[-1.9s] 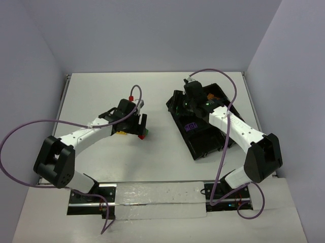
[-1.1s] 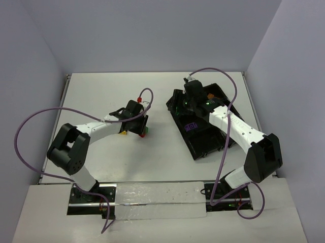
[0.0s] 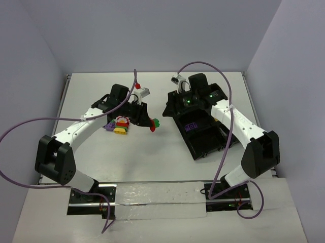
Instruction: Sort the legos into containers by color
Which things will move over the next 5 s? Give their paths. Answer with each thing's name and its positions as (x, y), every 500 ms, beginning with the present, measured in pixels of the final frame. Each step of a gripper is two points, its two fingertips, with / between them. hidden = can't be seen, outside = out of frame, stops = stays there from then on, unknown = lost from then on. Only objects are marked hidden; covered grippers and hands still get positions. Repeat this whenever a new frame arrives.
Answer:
small green lego brick: (156, 123) (156, 119) (155, 119) (154, 120) (154, 120) (153, 120) (159, 120) (181, 101) (184, 104) stops
red curved lego brick: (152, 125) (151, 121) (150, 121) (150, 122) (150, 123) (149, 122) (148, 124) (143, 118) (143, 114) (150, 121) (153, 128)
robot's left gripper: (150, 123)/(153, 125) (150, 120)/(152, 121) (149, 119)/(152, 121) (148, 121)/(150, 123) (149, 121)/(151, 123) (148, 120)/(150, 123) (146, 122)/(148, 125) (140, 117)/(143, 118) (138, 111)/(142, 111) (148, 119)/(153, 119) (150, 128)/(155, 128)
robot's right gripper: (163, 115)/(169, 112) (161, 120)/(165, 116) (154, 121)/(158, 117) (154, 122)/(155, 118) (153, 124)/(154, 122) (153, 124)/(153, 122) (158, 124)/(160, 122) (179, 102)/(184, 102) (182, 96)/(191, 97) (192, 97)/(203, 99) (199, 106)/(210, 109)

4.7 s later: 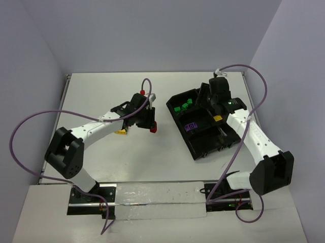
red curved lego brick: (153, 127) (153, 129) (153, 130) (153, 132) (152, 132) (151, 130) (164, 128) (205, 137) (204, 146) (203, 149) (203, 149)
robot's left gripper: (150, 126)/(155, 126) (147, 132)/(157, 132) (131, 120)/(145, 117) (110, 115)/(124, 109) (109, 118)/(123, 112) (110, 119)/(124, 113) (111, 119)/(124, 113) (111, 123)/(124, 118) (112, 123)/(124, 119) (116, 129)/(130, 126) (117, 124)/(132, 122)
robot's right gripper: (198, 100)/(208, 103) (195, 108)/(205, 111) (175, 117)/(185, 119) (151, 131)/(163, 131) (146, 131)/(157, 131) (149, 129)/(153, 129) (164, 122)/(168, 122) (207, 133)/(211, 135) (204, 132)/(215, 137) (198, 124)/(209, 128) (197, 124)/(209, 128)

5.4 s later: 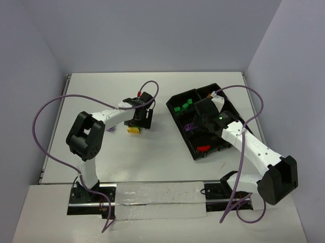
red rounded lego with flower print: hidden (136, 119) (136, 119) (136, 120) (136, 121) (140, 114) (144, 117) (144, 120) (144, 122) (144, 124) (146, 121)
red studded lego brick: hidden (136, 124) (136, 124) (136, 124) (136, 125) (139, 118) (142, 122) (142, 124) (141, 127) (141, 128) (143, 125)
flat green lego plate: (134, 127) (136, 127) (136, 127) (136, 127) (135, 129) (138, 121) (141, 125) (140, 127) (139, 130) (139, 130) (141, 128)
yellow curved lego brick: (134, 130) (136, 131) (136, 131) (135, 131) (134, 132) (137, 125) (139, 128) (138, 130) (137, 132) (137, 133) (139, 131)
robot's left gripper: (130, 126)/(145, 128) (130, 122)/(144, 123) (129, 117)/(143, 117) (130, 120)/(143, 119) (131, 122)/(142, 122) (136, 112)/(147, 112) (142, 114)/(152, 115) (140, 115)/(150, 118) (141, 119)/(150, 122) stops
robot's right gripper: (196, 124)/(208, 128) (195, 124)/(207, 127) (195, 124)/(207, 127) (194, 122)/(206, 125) (193, 121)/(205, 124) (172, 104)/(183, 105) (154, 105)/(164, 108) (147, 108)/(156, 112) (143, 117)/(150, 121) (142, 120)/(148, 124) (142, 119)/(145, 122)

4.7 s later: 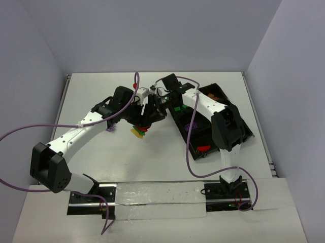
red rounded lego with flower print: (144, 124) (147, 120) (149, 116) (149, 110) (148, 104) (143, 104) (139, 104) (142, 105) (166, 106) (194, 120) (206, 133)
red studded lego brick: (141, 128) (144, 124) (146, 120) (145, 113) (143, 107) (138, 107) (134, 107) (134, 109) (133, 108) (131, 109) (129, 112)
flat green lego plate: (139, 131) (142, 127) (144, 122) (143, 116) (140, 109) (135, 109) (131, 110) (130, 112) (129, 110) (128, 111) (126, 114)
yellow curved lego brick: (137, 134) (140, 129) (142, 125) (140, 118) (137, 111) (132, 112) (127, 113) (126, 114) (125, 113) (124, 113) (123, 116)
robot's left gripper: (141, 120)/(151, 124) (138, 117)/(150, 122) (125, 107)/(140, 108) (129, 118)/(135, 110) (134, 117)/(137, 111) (136, 114)/(138, 108) (137, 110)/(136, 106) (136, 110)/(136, 108) (135, 112)/(136, 110) (133, 108)/(135, 106) (128, 115)/(131, 113)
robot's right gripper: (143, 121)/(147, 123) (142, 119)/(145, 121) (150, 113)/(154, 116) (152, 104)/(156, 105) (149, 102)/(151, 104) (145, 99)/(147, 101) (140, 102)/(141, 105) (141, 103)/(142, 106) (163, 100)/(166, 103) (199, 122)/(204, 124) (205, 131)/(211, 133)

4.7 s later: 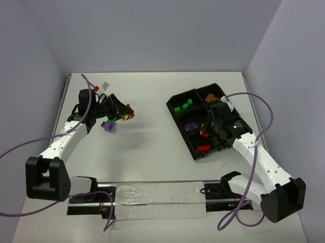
red rounded lego with flower print: (205, 131) (206, 134) (207, 138) (207, 141) (204, 141) (201, 140) stops
red studded lego brick: (130, 111) (128, 113) (126, 115) (124, 114) (123, 110) (121, 107) (126, 103) (134, 102) (137, 101) stops
flat green lego plate: (127, 113) (125, 115) (123, 117) (122, 116) (122, 112) (120, 109) (123, 105) (130, 103) (133, 102) stops
yellow curved lego brick: (123, 115) (122, 117) (121, 119) (120, 118) (120, 115) (118, 111) (120, 107) (127, 105) (129, 104) stops
robot's left gripper: (130, 113)/(133, 111) (125, 116)/(128, 114) (123, 120)/(127, 118) (122, 116)/(126, 113) (122, 113)/(126, 110) (119, 109)/(124, 107) (124, 106)/(128, 104) (136, 103)/(138, 102) (138, 103)/(140, 102) stops
robot's right gripper: (204, 128)/(209, 131) (205, 133)/(211, 136) (207, 135)/(212, 137) (206, 139)/(211, 141) (204, 140)/(211, 143) (202, 134)/(212, 138) (187, 121)/(197, 123) (165, 106)/(172, 106) (156, 108)/(162, 107) (144, 93)/(150, 92) (135, 98)/(139, 98)

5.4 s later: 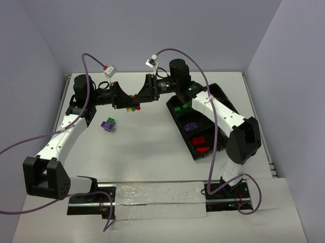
red studded lego brick: (137, 102) (136, 102) (136, 103) (135, 103) (137, 106) (139, 110) (140, 110) (141, 111) (146, 114) (153, 125) (155, 131)
flat green lego plate: (133, 103) (132, 103) (131, 104) (131, 103) (133, 107) (135, 110) (136, 110) (137, 111) (142, 114) (149, 125) (152, 131)
yellow curved lego brick: (128, 104) (128, 105) (127, 105) (127, 104) (129, 107) (130, 110) (132, 111) (133, 111) (129, 111) (127, 116) (125, 118)
robot's left gripper: (139, 103)/(140, 103) (139, 104)/(139, 104) (139, 104)/(139, 105) (138, 108)/(140, 109) (137, 110)/(141, 110) (135, 114)/(138, 112) (135, 111)/(136, 110) (135, 112)/(136, 111) (132, 111)/(133, 110) (128, 121)/(131, 119) (126, 119)/(130, 116)
robot's right gripper: (132, 102)/(134, 101) (134, 98)/(134, 99) (134, 98)/(134, 99) (134, 98)/(135, 99) (135, 101)/(137, 102) (138, 105)/(140, 105) (139, 105)/(141, 105) (140, 105)/(142, 106) (145, 109)/(148, 110) (154, 116)/(158, 117) (152, 129)/(157, 129)

